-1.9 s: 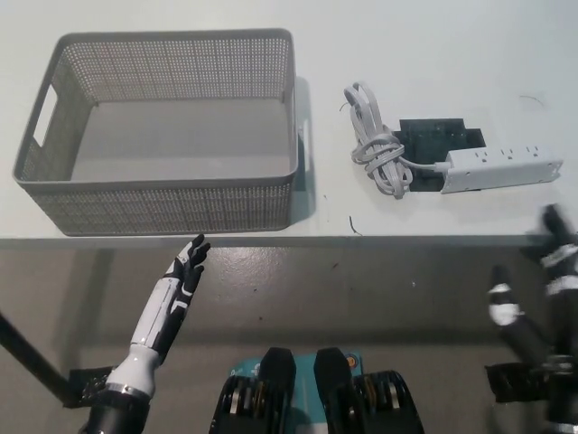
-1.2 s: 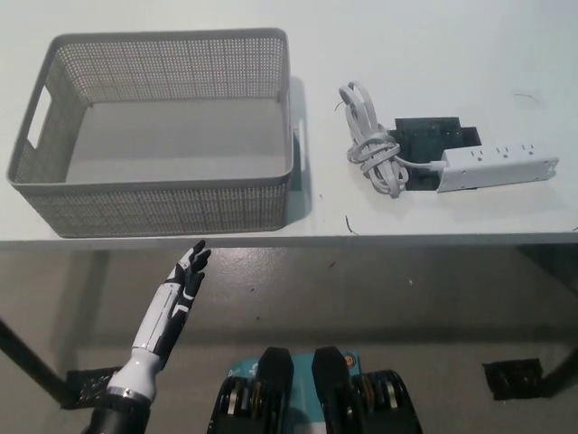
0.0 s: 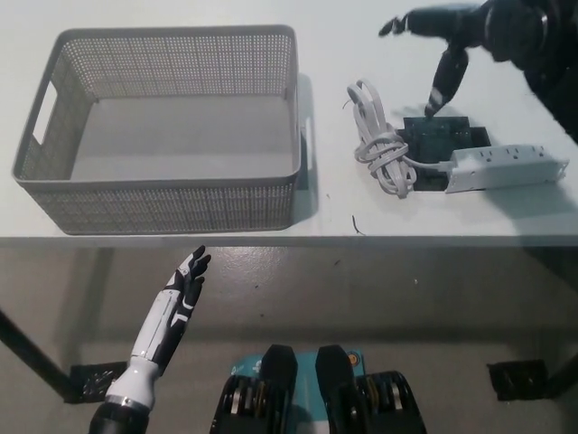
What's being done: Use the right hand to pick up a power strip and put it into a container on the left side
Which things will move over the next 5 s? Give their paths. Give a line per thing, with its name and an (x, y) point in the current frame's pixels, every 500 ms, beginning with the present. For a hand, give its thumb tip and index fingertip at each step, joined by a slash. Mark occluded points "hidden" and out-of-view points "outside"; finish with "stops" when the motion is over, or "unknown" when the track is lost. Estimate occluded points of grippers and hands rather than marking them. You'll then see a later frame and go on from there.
white power strip with bundled cord: (452, 159) (452, 158) (451, 156) (461, 156) (471, 155) (473, 156) (461, 152) (458, 157) (456, 158) (462, 153) (460, 133)
left robot hand: (201, 278)/(202, 247) (200, 283)/(201, 252) (188, 292)/(193, 256) (185, 295)/(191, 258) (183, 298)/(189, 260) (182, 297)/(188, 260) (182, 297)/(188, 259) (182, 297)/(188, 261) (181, 302)/(188, 267) (181, 311)/(188, 277) (181, 311)/(188, 277)
right robot hand: (428, 114)/(381, 33) (401, 184)/(364, 112) (391, 187)/(362, 115) (416, 172)/(381, 103) (449, 164)/(416, 103) (448, 182)/(423, 121) (423, 189)/(402, 123) (421, 188)/(396, 127) (416, 187)/(392, 128) (414, 152)/(388, 89) (415, 130)/(395, 79)

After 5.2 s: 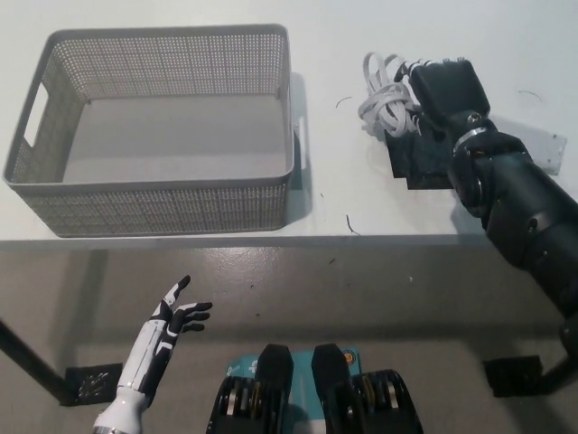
white power strip with bundled cord: (460, 125) (429, 73) (411, 27) (384, 20) (348, 41) (330, 51) (334, 56) (339, 61) (340, 64) (333, 59) (323, 23)
left robot hand: (181, 311)/(188, 277) (182, 313)/(189, 278) (184, 321)/(191, 288) (190, 331)/(196, 298) (197, 340)/(202, 307) (200, 339)/(206, 306) (203, 324)/(209, 291) (207, 309)/(213, 275) (213, 287)/(219, 254) (224, 263)/(230, 229) (232, 255)/(241, 222)
right robot hand: (415, 121)/(397, 74) (411, 60)/(395, 23) (403, 9)/(389, 0) (385, 1)/(369, 0) (345, 12)/(329, 0) (325, 25)/(310, 0) (327, 32)/(312, 0) (332, 38)/(316, 1) (335, 42)/(318, 2) (330, 34)/(315, 1) outside

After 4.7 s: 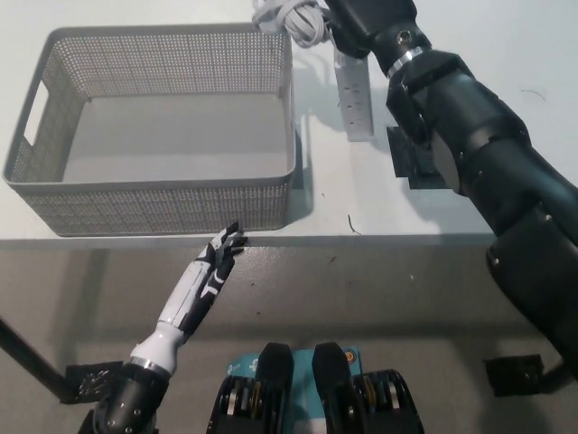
white power strip with bundled cord: (330, 54) (319, 3) (293, 6) (206, 13) (133, 22) (164, 61) (192, 119) (141, 161) (147, 167) stops
left robot hand: (231, 258)/(237, 223) (233, 253)/(244, 221) (234, 255)/(244, 222) (249, 260)/(261, 219) (247, 294)/(264, 247) (243, 315)/(262, 268) (247, 310)/(266, 264) (252, 301)/(272, 255) (255, 303)/(275, 257) (256, 302)/(277, 257) (253, 295)/(273, 251)
right robot hand: (327, 25)/(312, 0) outside outside outside outside outside (202, 72)/(178, 9) (228, 122)/(202, 45) (235, 97)/(220, 24) (318, 123)/(319, 43) (368, 201)/(382, 120)

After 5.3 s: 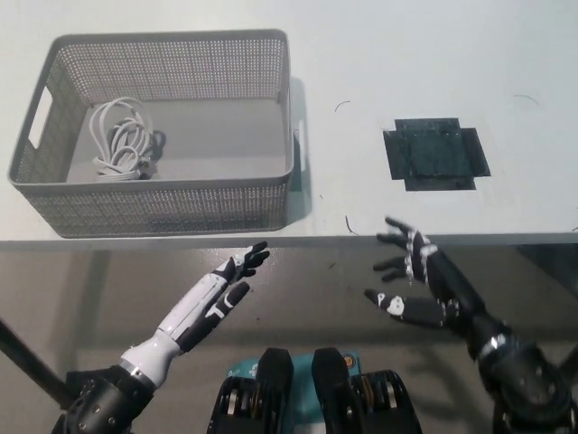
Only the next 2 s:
left robot hand: (247, 285)/(266, 243) (225, 276)/(232, 245) (213, 241)/(225, 215) (212, 267)/(218, 237) (210, 327)/(217, 296)
right robot hand: (367, 293)/(387, 220) (384, 288)/(415, 225) (384, 246)/(427, 182) (385, 269)/(422, 206) (382, 324)/(414, 260)

